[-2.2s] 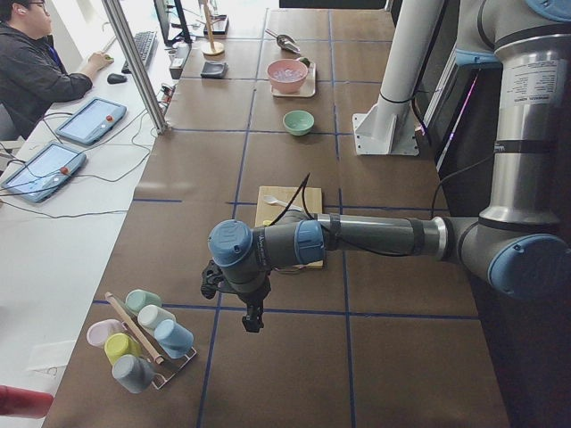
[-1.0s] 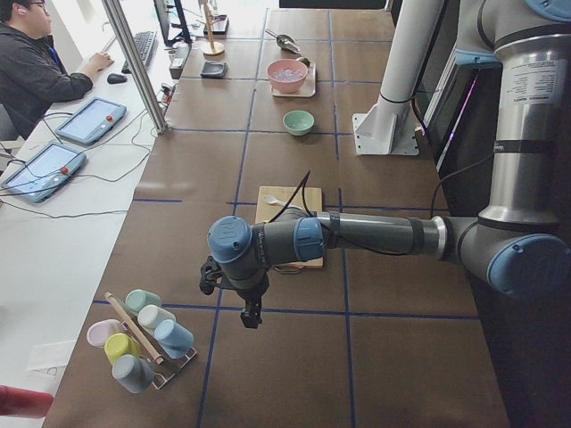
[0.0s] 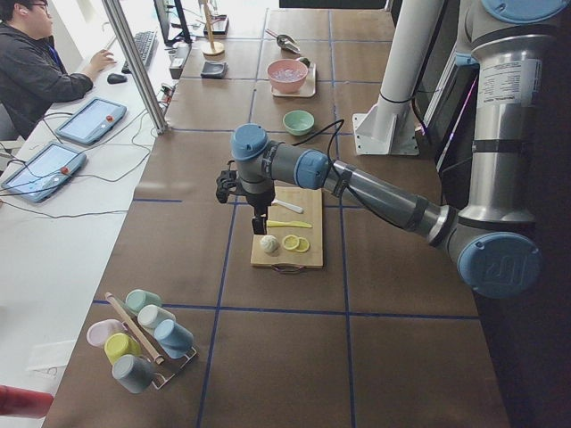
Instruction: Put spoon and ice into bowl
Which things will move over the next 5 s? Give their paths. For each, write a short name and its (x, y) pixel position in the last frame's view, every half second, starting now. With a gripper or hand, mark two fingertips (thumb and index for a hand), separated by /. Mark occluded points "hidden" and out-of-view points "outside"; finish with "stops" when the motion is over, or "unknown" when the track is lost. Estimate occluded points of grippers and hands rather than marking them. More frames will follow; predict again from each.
white plastic spoon: (282, 204) (282, 204) (282, 204) (282, 204) (282, 204) (282, 204) (282, 204) (282, 204) (282, 200) (283, 191) (285, 182)
robot's left gripper: (263, 234)/(268, 208) (274, 213)/(275, 191) (283, 211)/(284, 191) (285, 210)/(286, 191) (285, 213)/(286, 196) (285, 213)/(285, 198) (285, 211)/(285, 199) (285, 210)/(285, 200) (285, 208)/(285, 204) (286, 206)/(286, 203) (287, 188)/(287, 184)

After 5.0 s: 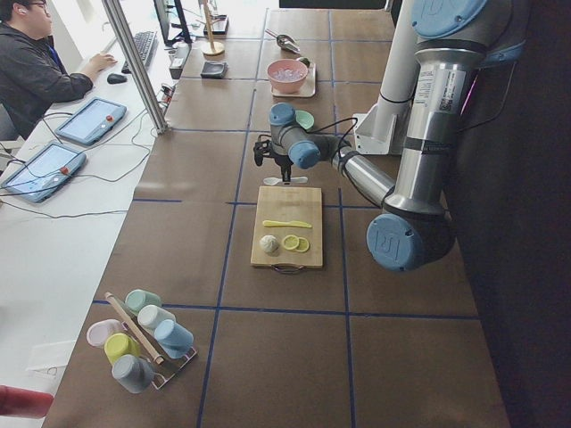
white plastic spoon: (285, 181) (297, 141) (302, 126) (304, 115) (303, 113) (305, 119) stops
robot's left gripper: (287, 185)/(287, 181) (299, 143)/(299, 140) (311, 125)/(310, 122) (307, 118)/(306, 116) (306, 115)/(305, 113) (309, 119)/(307, 111) (307, 117)/(303, 103) (302, 128)/(301, 113) (296, 135)/(297, 119) (292, 142)/(295, 125) (291, 142)/(294, 126)
robot's right gripper: outside outside (282, 2)/outside (282, 7)/(285, 2) (282, 11)/(284, 6) (282, 14)/(284, 10) (282, 21)/(284, 16) (283, 41)/(284, 34) (286, 60)/(287, 52) (288, 74)/(287, 65) (289, 76)/(289, 68)

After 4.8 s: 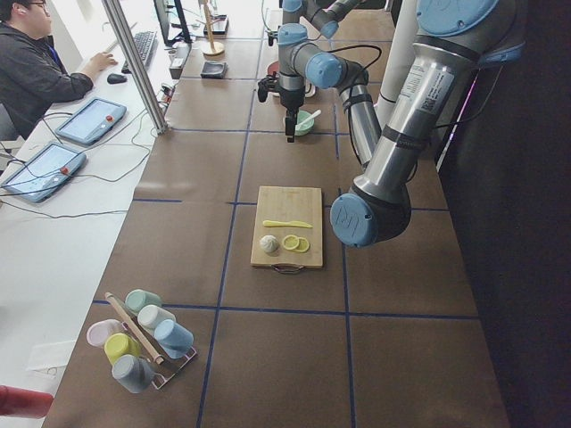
robot's left gripper: (291, 142)/(294, 126) (291, 142)/(294, 126) (291, 143)/(294, 126) (291, 143)/(294, 126) (291, 143)/(294, 126) (287, 148)/(291, 131) (276, 174)/(285, 157) (263, 205)/(276, 185) (264, 222)/(277, 199) (269, 233)/(281, 209) (266, 257)/(278, 231)
robot's right gripper: (289, 76)/(288, 67) (289, 76)/(289, 69) (290, 76)/(289, 69) (290, 76)/(290, 71) (289, 73)/(289, 70) (287, 69)/(287, 66) (288, 80)/(288, 77) (290, 102)/(290, 98) (296, 112)/(295, 108) (297, 111)/(296, 101) (290, 85)/(289, 74)

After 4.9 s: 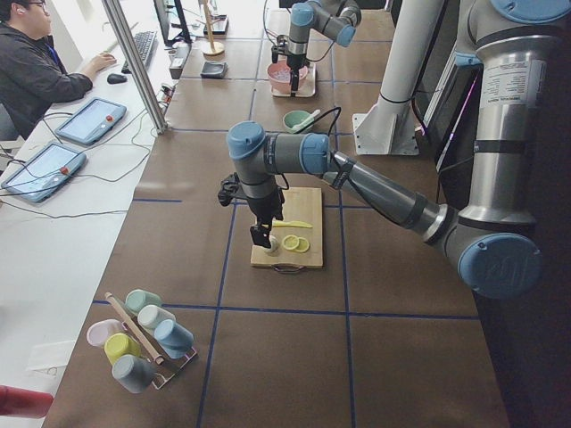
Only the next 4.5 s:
person's hand: (113, 64)/(117, 61) (113, 64)/(117, 61) (113, 64)/(117, 61) (113, 64)/(117, 61) (113, 64)/(117, 60) (113, 63)/(117, 60) (91, 57)/(93, 53) (59, 49)/(59, 44) (39, 45)/(37, 40) (36, 47)/(33, 43)
robot's left gripper: (267, 249)/(279, 223) (259, 297)/(271, 267) (256, 313)/(263, 281) (256, 316)/(260, 284) (257, 319)/(260, 286) (259, 321)/(262, 288) stops
robot's right gripper: (292, 94)/(292, 82) (282, 56)/(279, 46) (274, 28)/(271, 18) (275, 10)/(272, 2) (281, 2)/outside (286, 2)/outside stops

